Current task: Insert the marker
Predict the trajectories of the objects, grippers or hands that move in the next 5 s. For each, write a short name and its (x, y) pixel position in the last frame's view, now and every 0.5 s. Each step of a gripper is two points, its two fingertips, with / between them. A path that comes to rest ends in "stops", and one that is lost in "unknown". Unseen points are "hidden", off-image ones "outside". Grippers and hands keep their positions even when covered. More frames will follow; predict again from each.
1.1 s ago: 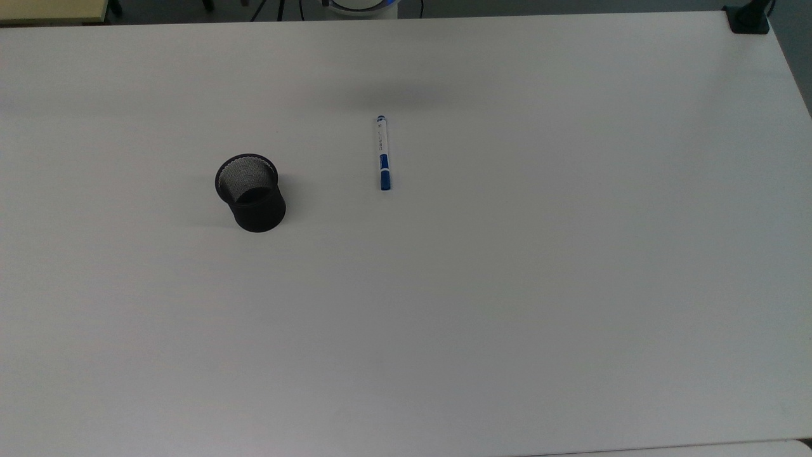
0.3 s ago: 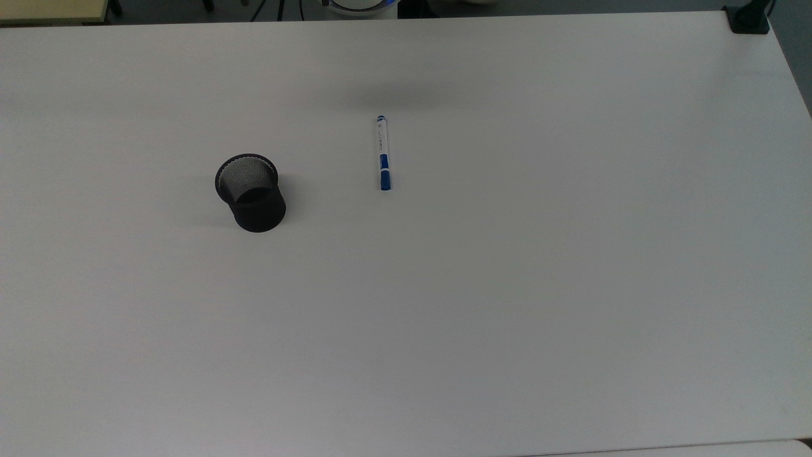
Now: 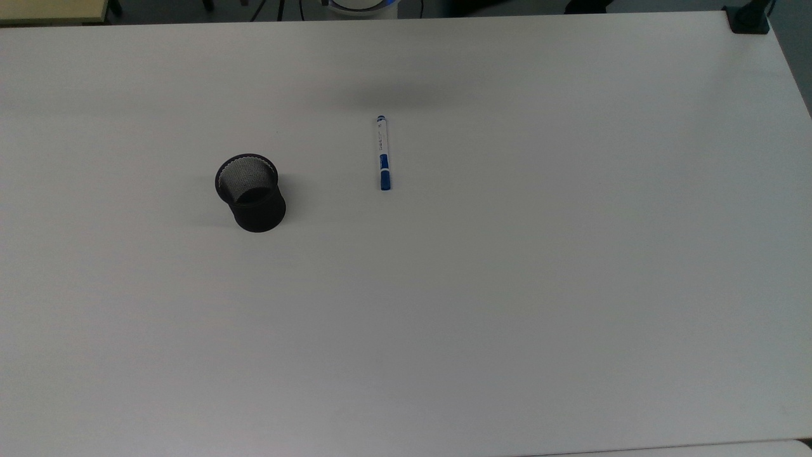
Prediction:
blue and white marker: (383, 154) (383, 154) (383, 154) (383, 154) (383, 154) (383, 154) (383, 154) (389, 154) (388, 154) (349, 132) (288, 125)
gripper: outside (248, 5)/outside (237, 20)/(307, 11) (267, 49)/(329, 39) (303, 102)/(361, 96) (352, 149)/(408, 149) (357, 175)/(407, 174) (377, 181)/(409, 179) (387, 183)/(397, 183) (342, 157)/(354, 158) (278, 140)/(291, 142)

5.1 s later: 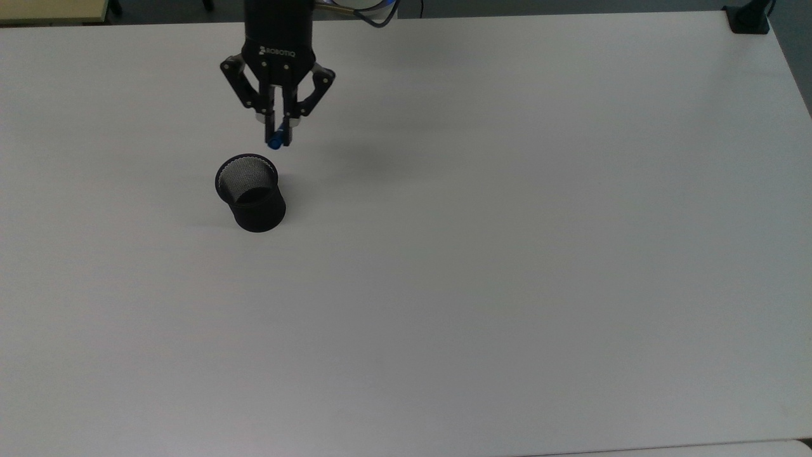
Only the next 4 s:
blue and white marker: (280, 126) (235, 150) (230, 173) (240, 183) (249, 191) stops
gripper: (271, 142)/(284, 144) (203, 157)/(217, 159) (211, 187)/(224, 189) (221, 192)/(233, 194) (214, 189)/(243, 193) (187, 171)/(248, 181) (171, 129)/(238, 149) (218, 37)/(282, 63) (233, 20)/(302, 39)

